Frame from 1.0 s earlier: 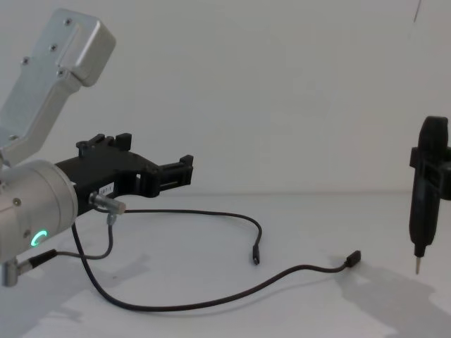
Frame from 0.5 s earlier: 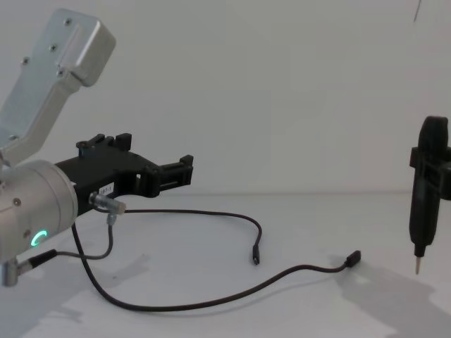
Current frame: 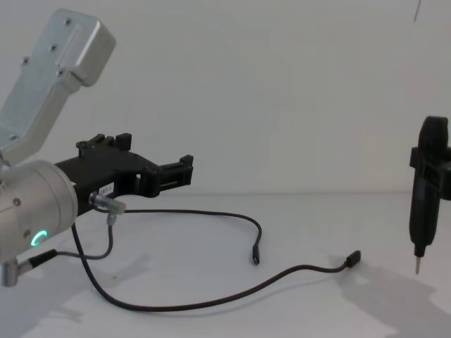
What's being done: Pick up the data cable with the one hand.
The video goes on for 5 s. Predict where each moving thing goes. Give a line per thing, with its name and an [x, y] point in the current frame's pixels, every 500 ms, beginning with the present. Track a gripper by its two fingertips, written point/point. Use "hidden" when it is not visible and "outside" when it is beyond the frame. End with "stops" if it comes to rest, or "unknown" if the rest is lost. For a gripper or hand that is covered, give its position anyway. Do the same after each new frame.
left gripper: [187, 170]/[125, 144] [190, 170]/[127, 144] [216, 190]/[158, 164] [242, 210]/[188, 184] [274, 236]/[224, 213] [299, 251]/[255, 232] [314, 272]/[278, 253] [321, 287]/[288, 267] [321, 290]/[290, 270] [309, 285]/[292, 275] [298, 281]/[293, 276]

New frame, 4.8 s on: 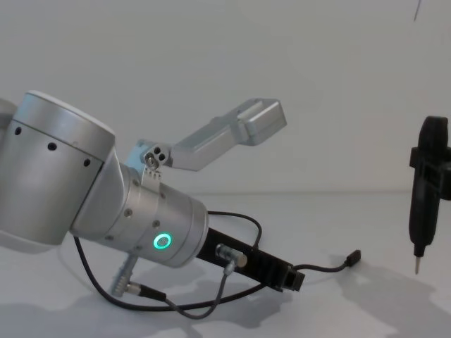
black data cable: [196, 267] [195, 268] [197, 258] [200, 245] [202, 238] stops
black test pen: [427, 189] [427, 187] [422, 133] [419, 97] [428, 79] [432, 78] [426, 83] [428, 86] [422, 90] [421, 93] [420, 94]
left gripper: [300, 282]/[293, 277] [296, 279]/[293, 276] [301, 255]/[293, 249] [297, 229]/[289, 221] [294, 216]/[286, 209] [293, 214]/[285, 205] stops
right gripper: [415, 158]/[434, 156] [415, 156]/[434, 154] [413, 102]/[431, 103] [411, 65]/[429, 68] [421, 48]/[439, 51] [425, 47]/[443, 50] [419, 51]/[438, 54] [420, 55]/[438, 58] [415, 58]/[433, 61] [413, 61]/[431, 63] [412, 62]/[430, 64]

